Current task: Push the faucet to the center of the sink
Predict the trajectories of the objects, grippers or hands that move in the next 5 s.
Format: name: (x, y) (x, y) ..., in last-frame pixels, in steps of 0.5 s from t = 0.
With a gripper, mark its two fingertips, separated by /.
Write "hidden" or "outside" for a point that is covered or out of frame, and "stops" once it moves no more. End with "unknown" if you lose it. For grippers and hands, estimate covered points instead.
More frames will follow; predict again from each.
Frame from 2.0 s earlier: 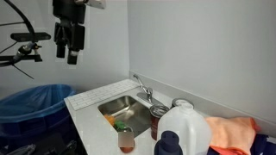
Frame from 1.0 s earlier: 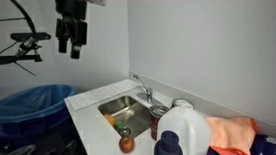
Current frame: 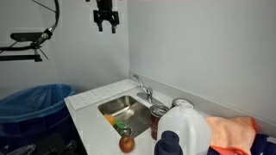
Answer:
gripper: (114, 33)/(102, 32) (125, 50)/(115, 48) (128, 54)/(119, 52) (131, 59)/(123, 57) (139, 69)/(131, 65) (140, 73)/(133, 69) (141, 75)/(134, 71) (140, 76)/(133, 72) (139, 76)/(133, 72) (136, 77)/(131, 71) (134, 79)/(129, 73)

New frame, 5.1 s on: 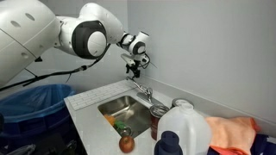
gripper: (133, 80)/(128, 74) (127, 82)/(122, 76) (125, 77)/(120, 71) (130, 69)/(123, 64) (133, 76)/(126, 71) (132, 80)/(126, 75) (130, 83)/(124, 77) (127, 87)/(120, 81) (122, 90)/(116, 84) (118, 102)/(113, 94) (116, 107)/(112, 99)

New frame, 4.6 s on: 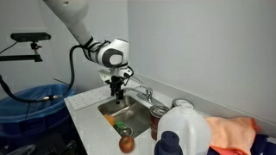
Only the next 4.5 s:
gripper: (117, 104)/(113, 96) (115, 107)/(111, 99) (116, 99)/(111, 92) (119, 92)/(114, 85) (124, 88)/(119, 81) (126, 85)/(120, 77) stops

